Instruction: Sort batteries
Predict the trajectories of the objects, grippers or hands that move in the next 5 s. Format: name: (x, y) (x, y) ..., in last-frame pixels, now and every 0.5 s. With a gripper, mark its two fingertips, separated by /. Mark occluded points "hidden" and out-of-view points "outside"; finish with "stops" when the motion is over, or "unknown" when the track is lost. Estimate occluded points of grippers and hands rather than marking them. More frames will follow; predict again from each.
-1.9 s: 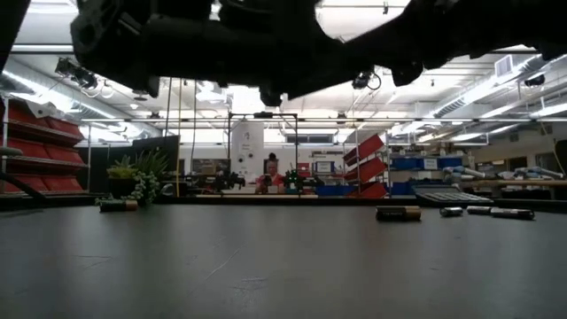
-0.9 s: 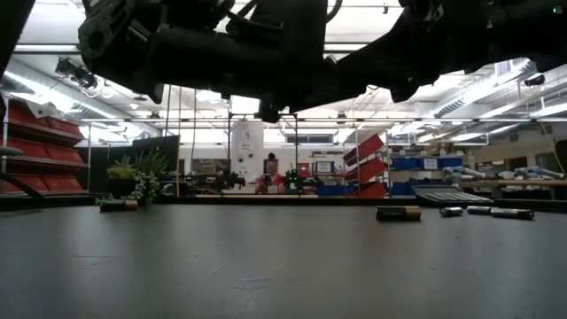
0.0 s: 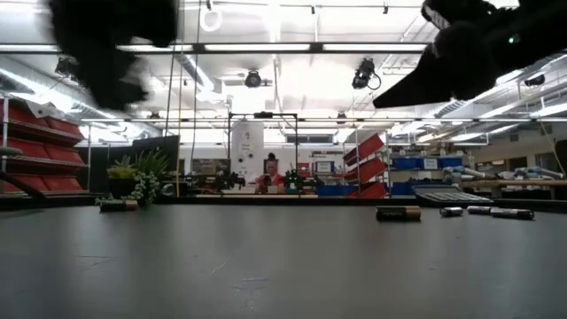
large black and copper battery: (399, 214) (399, 214) (399, 214) (399, 214) (399, 214) (398, 214) (398, 215) (371, 163) (353, 120) (347, 105) (346, 104)
slim black and silver battery: hidden hidden hidden hidden hidden hidden (379, 210) (364, 209) stops
left gripper: (144, 96)/(124, 89) outside outside outside (180, 73)/(175, 73) (189, 69)/(184, 70) (205, 64)/(199, 66) (287, 99)/(273, 107) (337, 97)/(322, 113) (346, 88)/(336, 98) (347, 92)/(335, 104)
right gripper: (374, 105)/(374, 101) (359, 107)/(357, 103) (346, 107)/(344, 102) (353, 132)/(351, 128) (386, 170)/(381, 165) (400, 197)/(394, 190) (396, 221)/(391, 211) (369, 168)/(366, 159) (352, 125)/(352, 115) (347, 110)/(347, 100) (345, 109)/(347, 98)

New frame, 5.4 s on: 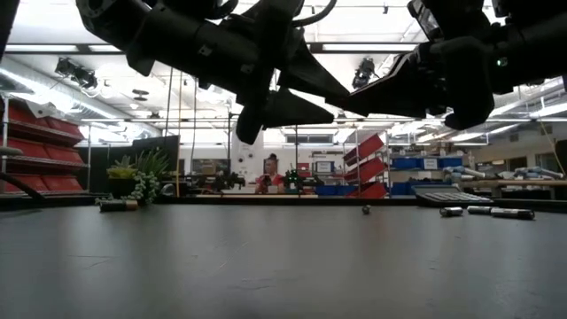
large black and copper battery: (345, 103) (350, 114) (354, 119) (352, 117) (352, 114) hidden hidden hidden hidden hidden hidden
slim black and silver battery: (512, 214) (512, 214) (512, 214) (512, 214) (512, 214) (512, 214) (512, 214) (512, 214) (512, 214) (512, 214) (493, 196)
left gripper: (349, 95)/(333, 119) (357, 102)/(344, 121) (358, 102)/(346, 121) (359, 102)/(346, 119) (358, 105)/(348, 116) outside outside outside outside (196, 74)/(192, 75) (226, 79)/(221, 82)
right gripper: (345, 108)/(347, 97) (348, 119)/(353, 108) (350, 124)/(354, 113) (354, 123)/(354, 110) (365, 124)/(354, 104) (347, 126)/(340, 112) (330, 128)/(325, 121) (331, 136)/(328, 133) (407, 165)/(401, 159) (484, 193)/(474, 185) (497, 190)/(486, 181)

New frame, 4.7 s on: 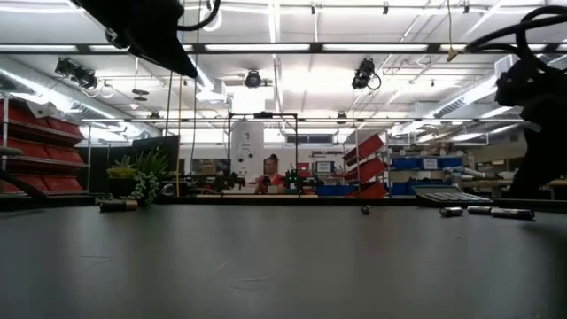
slim black and silver battery: (512, 214) (480, 183) (448, 153) (417, 122) (388, 87) (370, 59) (344, 90) hidden hidden hidden hidden
left gripper: (196, 74)/(192, 75) (247, 82)/(240, 87) (298, 90)/(288, 98) (343, 91)/(331, 103) (366, 65)/(354, 83) (377, 41)/(368, 58) (345, 72)/(337, 83) outside outside outside outside
right gripper: (515, 205)/(503, 195) (485, 180)/(475, 172) (455, 156)/(446, 149) (426, 130)/(418, 123) (398, 96)/(393, 86) (376, 65)/(372, 54) (378, 93)/(378, 81) (363, 121)/(362, 113) (344, 131)/(342, 127) (334, 131)/(332, 127) (357, 146)/(354, 142)

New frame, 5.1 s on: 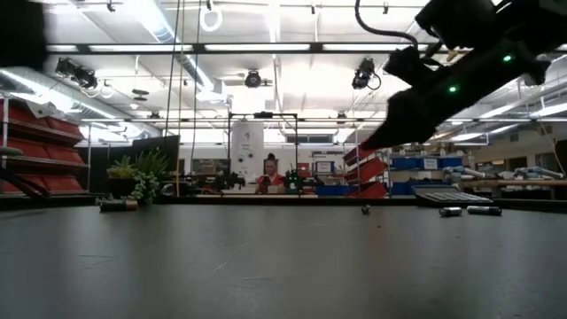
slim black and silver battery: (451, 212) (451, 212) (448, 212) (445, 212) (431, 201) (388, 135) (363, 80) (354, 63) (354, 66) (357, 71) (358, 68)
left gripper: outside (175, 87)/(170, 91) (193, 83)/(188, 88) (212, 79)/(206, 84) (245, 86)/(239, 91) (318, 101)/(308, 107) (359, 81)/(345, 90) (358, 69)/(349, 79) (359, 69)/(347, 80) (360, 70)/(346, 80) (361, 67)/(349, 77)
right gripper: (362, 149)/(360, 145) (446, 198)/(439, 195) (447, 206)/(439, 201) (449, 213)/(439, 208) (437, 206)/(427, 200) (393, 141)/(384, 134) (373, 90)/(363, 80) (365, 76)/(356, 64) (359, 79)/(355, 64) (359, 85)/(358, 68) (360, 84)/(359, 67)

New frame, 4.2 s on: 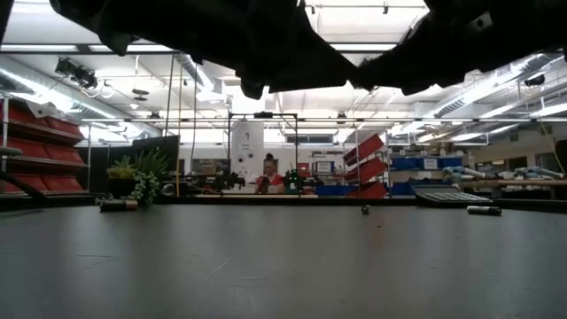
left gripper: (360, 72)/(345, 82) (360, 69)/(348, 79) (361, 65)/(351, 75) (361, 62)/(353, 72) outside outside outside outside (202, 73)/(197, 78) (227, 44)/(223, 47) (227, 50)/(223, 53)
right gripper: (358, 85)/(357, 68) (359, 84)/(359, 67) (360, 84)/(360, 66) (361, 83)/(361, 66) (366, 99)/(365, 89) (371, 115)/(369, 112) (355, 127)/(353, 123) (363, 141)/(360, 137) (387, 159)/(382, 153) (371, 189)/(364, 183) (361, 205)/(353, 198)

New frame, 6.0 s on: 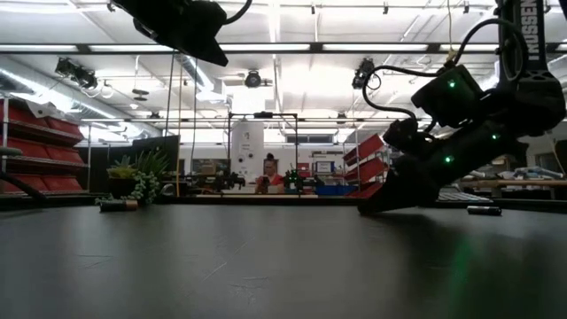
slim black and silver battery: (364, 209) (354, 174) (343, 138) (335, 94) (329, 57) (317, 50) (310, 46) hidden hidden hidden hidden
left gripper: (227, 61)/(224, 65) (251, 69)/(245, 75) (275, 76)/(265, 86) (304, 63)/(291, 79) (325, 35)/(313, 56) (326, 32)/(313, 46) (326, 30)/(313, 40) outside outside outside outside
right gripper: (361, 213)/(359, 206) (352, 179)/(349, 170) (343, 146)/(338, 134) (334, 106)/(330, 86) (326, 64)/(323, 37) (317, 32)/(316, 14) (308, 18)/(308, 7) (300, 31)/(299, 23) (291, 44)/(290, 40) (292, 48)/(290, 41) (297, 44)/(292, 33)

